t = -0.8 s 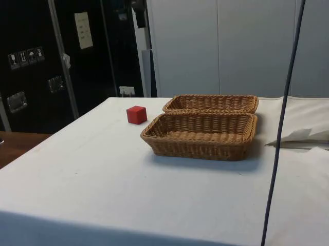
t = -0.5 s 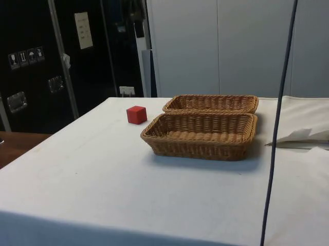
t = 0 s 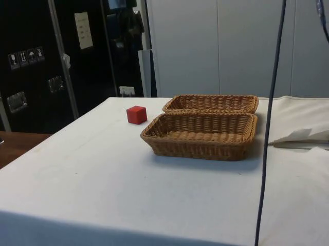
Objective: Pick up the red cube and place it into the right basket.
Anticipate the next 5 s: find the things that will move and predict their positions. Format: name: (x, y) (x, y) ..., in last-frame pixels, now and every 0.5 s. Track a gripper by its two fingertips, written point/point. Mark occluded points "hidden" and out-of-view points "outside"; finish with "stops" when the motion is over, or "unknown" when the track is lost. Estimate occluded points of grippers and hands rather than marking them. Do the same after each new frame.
black two-finger gripper: (121, 58)/(136, 51) (114, 71)/(130, 63) (110, 81)/(125, 71) (112, 87)/(127, 78) (122, 90)/(138, 83) (123, 94)/(140, 88) (123, 100)/(140, 93) (124, 106)/(140, 98) (126, 113)/(142, 105) (128, 118)/(142, 110) (131, 119)/(141, 111)

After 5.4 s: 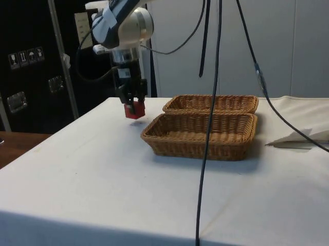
red cube: (135, 110) (141, 95) (149, 81) (158, 70) (170, 69) (183, 79) (197, 92) (203, 102) (208, 108) (209, 110) (209, 111)
black two-finger gripper: (133, 113)/(141, 106) (139, 98)/(148, 91) (148, 84)/(156, 77) (157, 72)/(165, 66) (169, 72)/(177, 65) (182, 82)/(189, 74) (197, 96)/(203, 88) (204, 107)/(209, 98) (203, 108)/(213, 101) (195, 102)/(207, 96) (180, 96)/(192, 90)

